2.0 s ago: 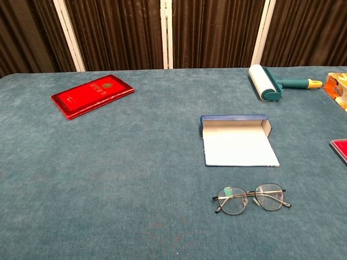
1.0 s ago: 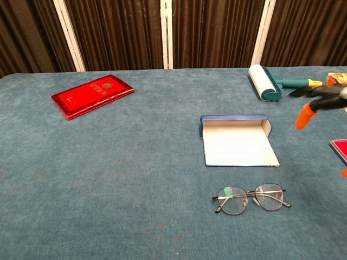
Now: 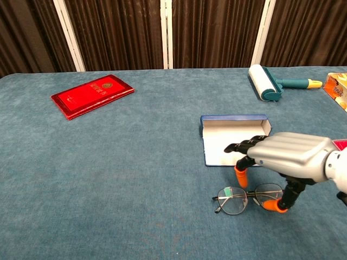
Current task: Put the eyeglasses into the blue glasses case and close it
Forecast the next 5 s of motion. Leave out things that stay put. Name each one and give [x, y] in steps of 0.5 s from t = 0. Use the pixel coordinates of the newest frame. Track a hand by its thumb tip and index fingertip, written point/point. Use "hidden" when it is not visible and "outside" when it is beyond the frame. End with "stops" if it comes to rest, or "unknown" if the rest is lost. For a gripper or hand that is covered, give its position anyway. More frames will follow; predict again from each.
wire-frame eyeglasses: [251, 199] [251, 199] [251, 199] [252, 193] [251, 168] [252, 131] [245, 124] [238, 129] stops
five-fingered robot hand: [265, 205]/[244, 186] [260, 204]/[242, 187] [261, 204]/[252, 195] [261, 199]/[255, 190] [257, 171]/[254, 164] [257, 132]/[255, 127] [247, 124]/[247, 119] [241, 126]/[231, 109] [241, 132]/[222, 91] [242, 136]/[222, 95] [241, 130]/[225, 90]

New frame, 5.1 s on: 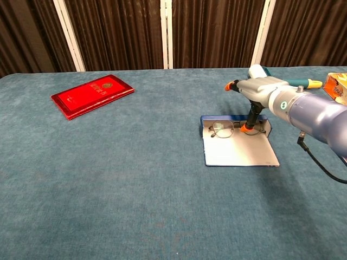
wire-frame eyeglasses: [237, 128] [237, 128] [237, 128] [237, 128] [237, 128] [237, 128] [234, 121] [233, 119] hidden hidden [261, 181]
blue glasses case: [239, 141] [239, 141] [239, 141] [239, 141] [239, 141] [238, 140] [236, 130] [234, 122] [233, 130] [240, 149] [262, 182]
five-fingered robot hand: [241, 129]/[226, 89] [237, 129]/[220, 86] [241, 144]/[216, 97] [246, 167]/[213, 119] [245, 169]/[213, 123] [244, 170]/[213, 128] [243, 153]/[221, 128] [244, 139]/[225, 114] [245, 138]/[233, 123] [253, 148]/[244, 140] [280, 172]/[267, 168]

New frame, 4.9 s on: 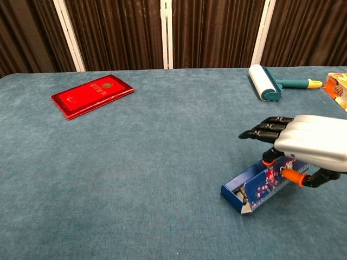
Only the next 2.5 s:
blue glasses case: [264, 181] [255, 183] [253, 183] stops
five-fingered robot hand: [283, 172]/[270, 169] [267, 169]/[253, 165] [272, 173]/[215, 118] [290, 198]/[224, 152] [265, 197]/[226, 173] [276, 203]/[214, 159]

